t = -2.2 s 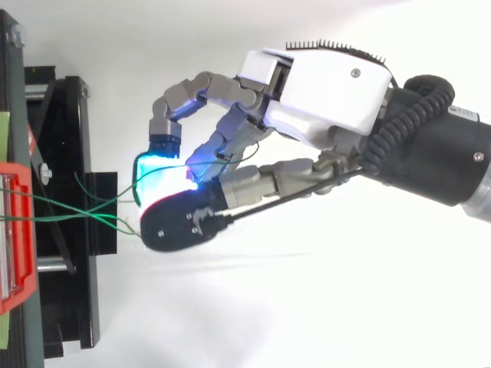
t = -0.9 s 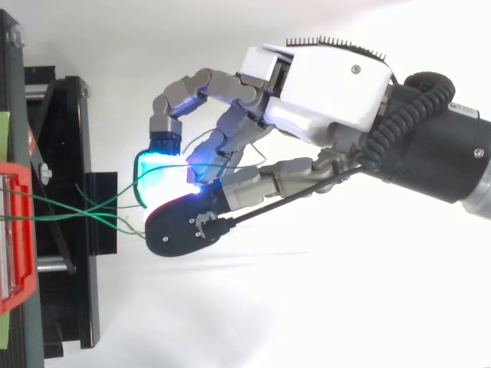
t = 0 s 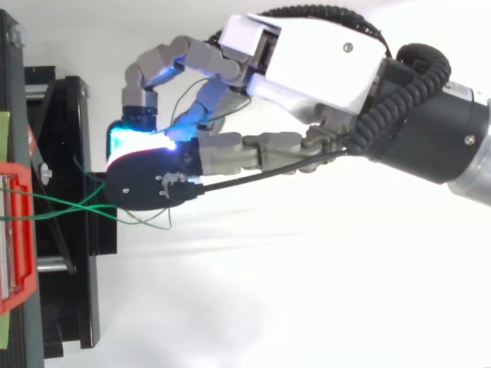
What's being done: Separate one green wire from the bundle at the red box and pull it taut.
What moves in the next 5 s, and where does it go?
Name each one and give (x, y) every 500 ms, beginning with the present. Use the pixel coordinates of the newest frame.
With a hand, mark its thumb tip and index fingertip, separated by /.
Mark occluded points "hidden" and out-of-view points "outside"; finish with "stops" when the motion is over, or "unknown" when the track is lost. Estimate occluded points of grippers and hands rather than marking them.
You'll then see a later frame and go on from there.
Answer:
green wire: (105, 182) (100, 179) (102, 175) (104, 171) (102, 174) (103, 172) (101, 173) (101, 175) (104, 177) (110, 181) (117, 182)
five-fingered robot hand: (106, 182)/(135, 179) (90, 159)/(127, 169) (97, 176)/(128, 171) (104, 193)/(129, 174) (95, 163)/(131, 170) (103, 187)/(129, 175) (99, 176)/(131, 174) (98, 176)/(130, 175) (104, 203)/(129, 180) (116, 212)/(134, 187) (131, 209)/(140, 190)

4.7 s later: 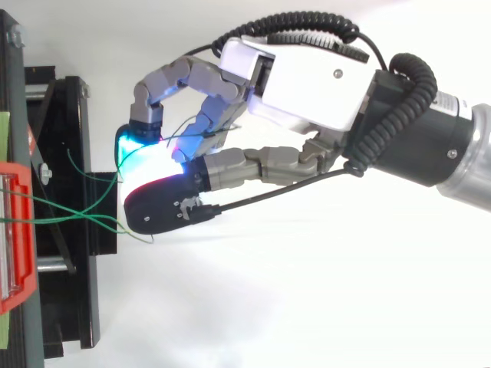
green wire: (116, 181) (117, 183) (118, 192) (118, 194) (114, 190) (119, 194) (125, 198) stops
five-fingered robot hand: (125, 212)/(138, 190) (135, 207)/(141, 190) (153, 207)/(148, 192) (155, 207)/(151, 192) (132, 196)/(124, 187) (138, 198)/(139, 192) (143, 199)/(154, 198) (145, 197)/(162, 201) (144, 194)/(165, 203) stops

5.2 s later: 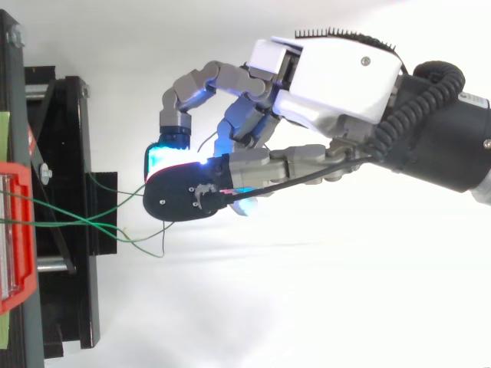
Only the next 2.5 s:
green wire: (125, 202) (129, 204) (129, 215) (127, 220) stops
five-fingered robot hand: (144, 197)/(168, 205) (154, 200)/(176, 207) (154, 209)/(170, 215) (152, 218)/(166, 219) stops

